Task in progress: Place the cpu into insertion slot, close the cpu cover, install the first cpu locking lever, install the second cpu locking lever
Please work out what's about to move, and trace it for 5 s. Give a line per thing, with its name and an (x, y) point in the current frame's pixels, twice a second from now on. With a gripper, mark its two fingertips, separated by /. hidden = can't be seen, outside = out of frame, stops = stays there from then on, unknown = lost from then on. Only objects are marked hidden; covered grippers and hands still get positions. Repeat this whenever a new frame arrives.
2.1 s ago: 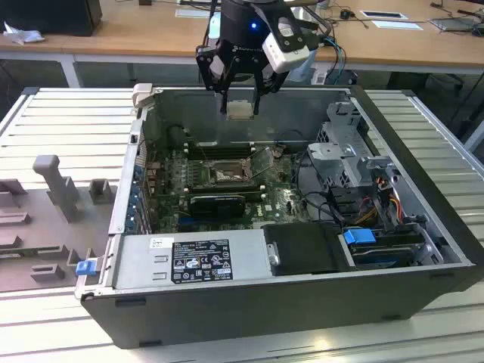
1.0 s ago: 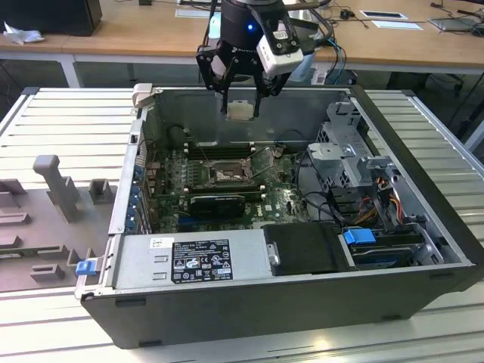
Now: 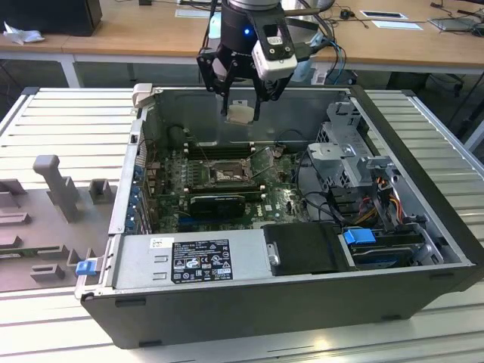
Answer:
gripper: (254, 119)/(228, 114) (255, 120)/(229, 115) (255, 121)/(230, 115) (256, 122)/(231, 115) (256, 124)/(231, 116) (256, 124)/(232, 116) (256, 126)/(234, 116) (256, 127)/(235, 116) stops

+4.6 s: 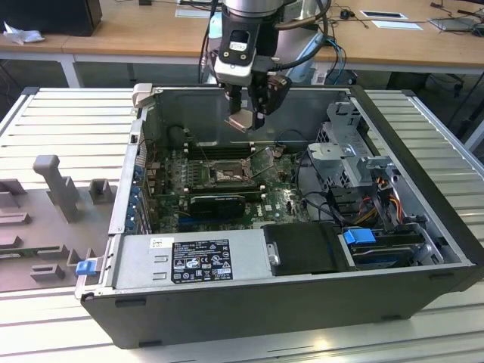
square silver CPU: (244, 120) (244, 121) (244, 121) (245, 123) (245, 124) (245, 125) (245, 127) (246, 128) (247, 130) (247, 133) (247, 134)
gripper: (256, 128)/(237, 116) (256, 129)/(238, 116) (256, 131)/(240, 117) (255, 132)/(241, 117) (255, 134)/(243, 118) (254, 135)/(244, 120) (253, 138)/(246, 122) (252, 140)/(247, 123) (251, 142)/(248, 125) (249, 145)/(249, 128) (248, 146)/(250, 130)

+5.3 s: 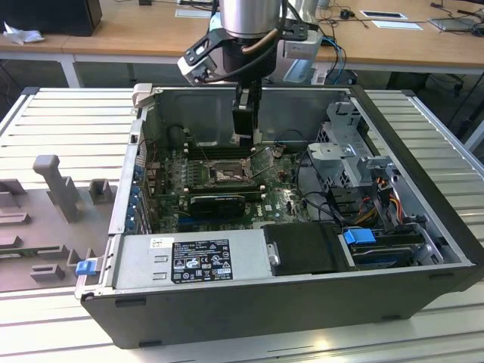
square silver CPU: (247, 135) (247, 137) (246, 138) (246, 140) (245, 142) (245, 143) stops
gripper: (247, 147)/(251, 131) (246, 148)/(252, 133) (244, 151)/(253, 135) (243, 152)/(254, 138) (241, 154)/(254, 141) (242, 156)/(253, 141) (244, 156)/(252, 141) (245, 157)/(251, 141) (247, 157)/(249, 140) stops

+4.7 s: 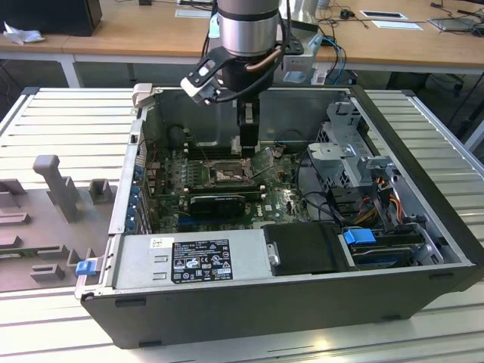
square silver CPU: (245, 146) (245, 147) (244, 148) (243, 150) (241, 154) (239, 157) (237, 160) (235, 161) (233, 163) (231, 165) (230, 166)
gripper: (248, 157)/(248, 140) (249, 158)/(246, 141) (248, 159)/(244, 142) (246, 162)/(243, 145) (244, 166)/(240, 149) (241, 170)/(238, 153) (240, 173)/(237, 156) (238, 173)/(235, 157) (236, 174)/(233, 158) stops

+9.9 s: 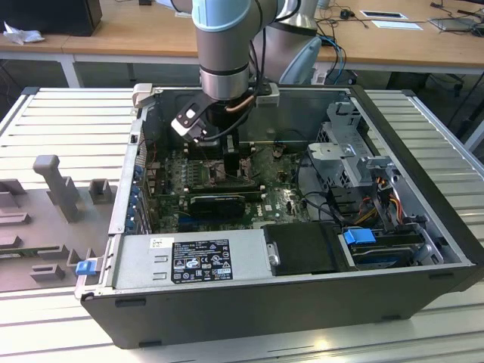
gripper: (231, 177)/(229, 160) (231, 174)/(230, 164) (231, 169)/(231, 169) (231, 169)/(231, 169) (231, 169)/(231, 169) (232, 169)/(232, 168) stops

